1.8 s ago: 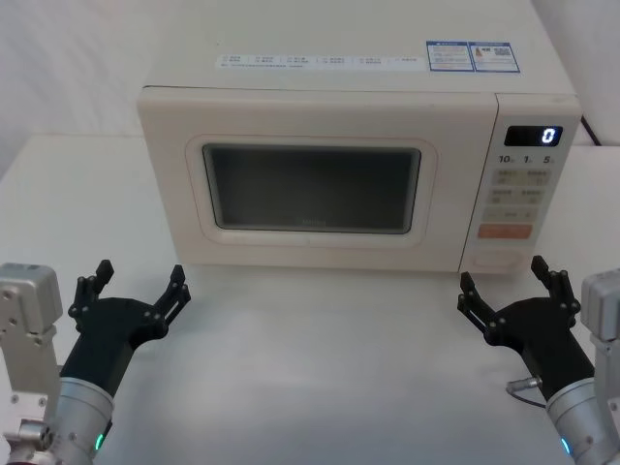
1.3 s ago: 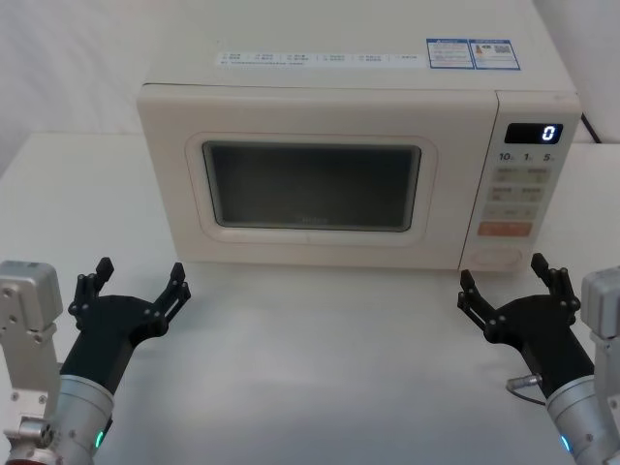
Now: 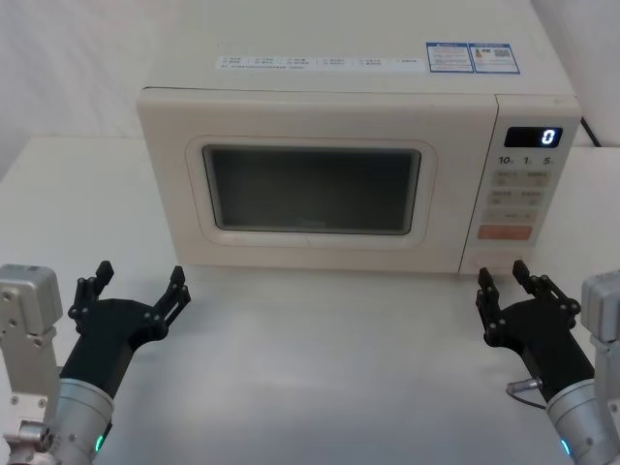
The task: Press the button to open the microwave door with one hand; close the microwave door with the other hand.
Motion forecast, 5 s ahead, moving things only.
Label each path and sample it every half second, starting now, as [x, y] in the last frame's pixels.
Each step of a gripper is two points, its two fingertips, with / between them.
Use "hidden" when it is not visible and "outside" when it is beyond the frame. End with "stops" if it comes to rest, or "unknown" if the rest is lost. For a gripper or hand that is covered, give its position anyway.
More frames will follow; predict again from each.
right black gripper: [483, 270]/[518, 263] [495, 271]/[511, 267] [500, 271]/[508, 269] [499, 270]/[506, 268] [492, 265]/[501, 264] [484, 260]/[492, 258] [490, 264]/[498, 264] [494, 263]/[502, 261] [497, 261]/[505, 259] [497, 259]/[505, 258] [497, 255]/[505, 254]

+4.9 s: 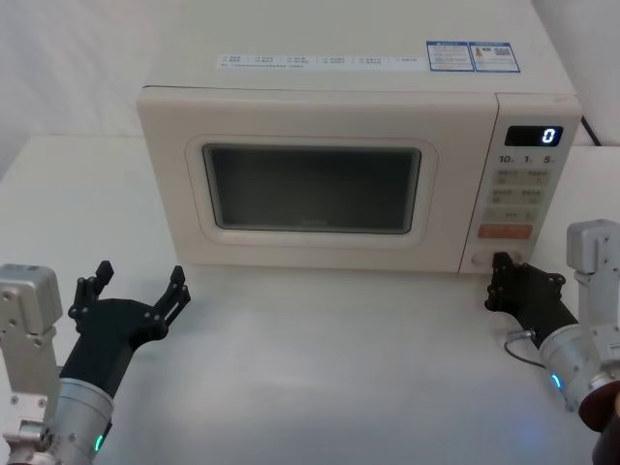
cream microwave door with window: [316, 179] [316, 179] [316, 179] [312, 197] [306, 228] [228, 283] [197, 283] stops
right black gripper: [497, 255]/[505, 254] [497, 254]/[505, 253] [496, 252]/[505, 251] [496, 251]/[505, 250] [496, 250]/[505, 249] [501, 251]/[509, 250] [492, 265]/[501, 264] [513, 260]/[531, 253] [501, 276]/[542, 253] [494, 285]/[550, 251] [494, 285]/[551, 251]

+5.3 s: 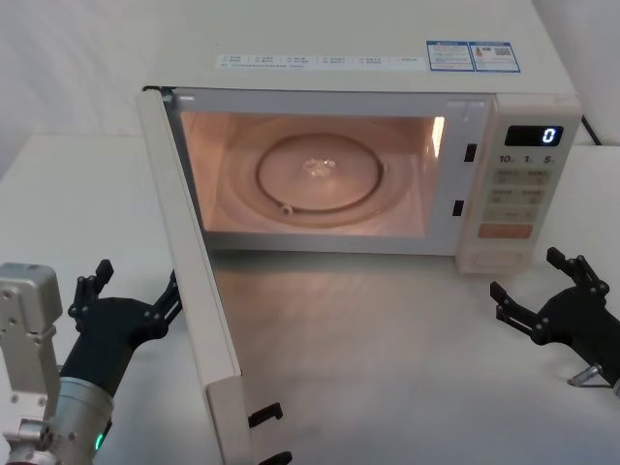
left black gripper: [107, 263]/[178, 267] [107, 263]/[178, 267] [107, 262]/[178, 267] [109, 262]/[176, 266] [117, 263]/[166, 266] [127, 265]/[155, 267] [137, 267]/[144, 268] [134, 266]/[142, 267] [126, 262]/[134, 263] [98, 246]/[108, 249] [119, 239]/[129, 244]

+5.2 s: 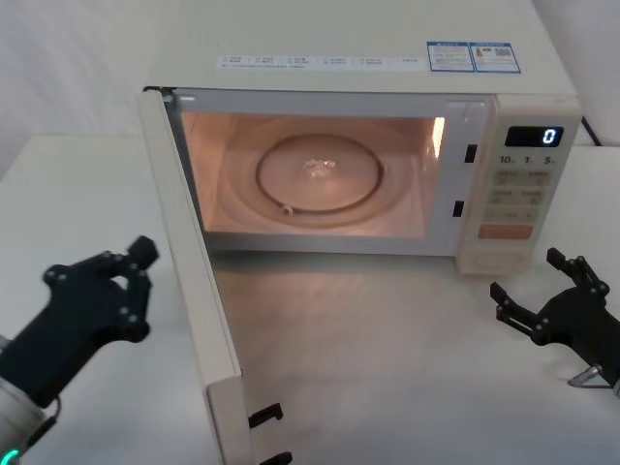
cream microwave door with window: [197, 283] [258, 277] [289, 249] [300, 231] [312, 214] [316, 203] [317, 194] [317, 186] [316, 183] stops
left black gripper: [141, 238]/[151, 244] [215, 220]/[225, 226] [272, 197]/[282, 201] [289, 179]/[299, 183] [307, 161]/[315, 164] [312, 150]/[320, 153] [313, 139]/[321, 142] [318, 133]/[326, 136] [320, 129]/[328, 133] [318, 127]/[326, 130] [316, 125]/[324, 128]

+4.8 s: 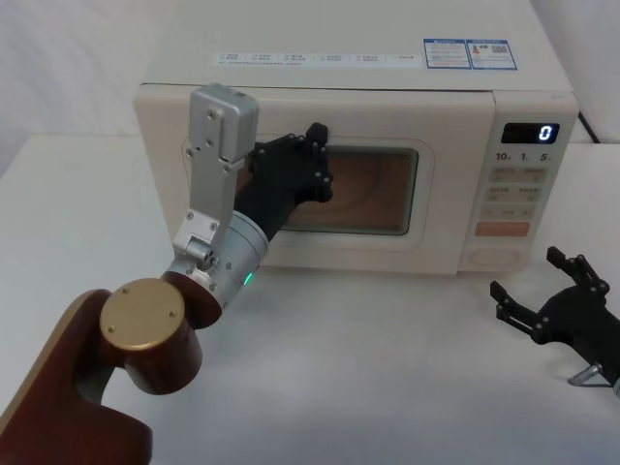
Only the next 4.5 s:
left black gripper: [317, 125]/[325, 128] [314, 124]/[322, 127] [312, 123]/[321, 125] [308, 124]/[318, 128] [283, 148]/[302, 153] [218, 197]/[264, 208] [157, 240]/[223, 251] [142, 266]/[211, 277] stops

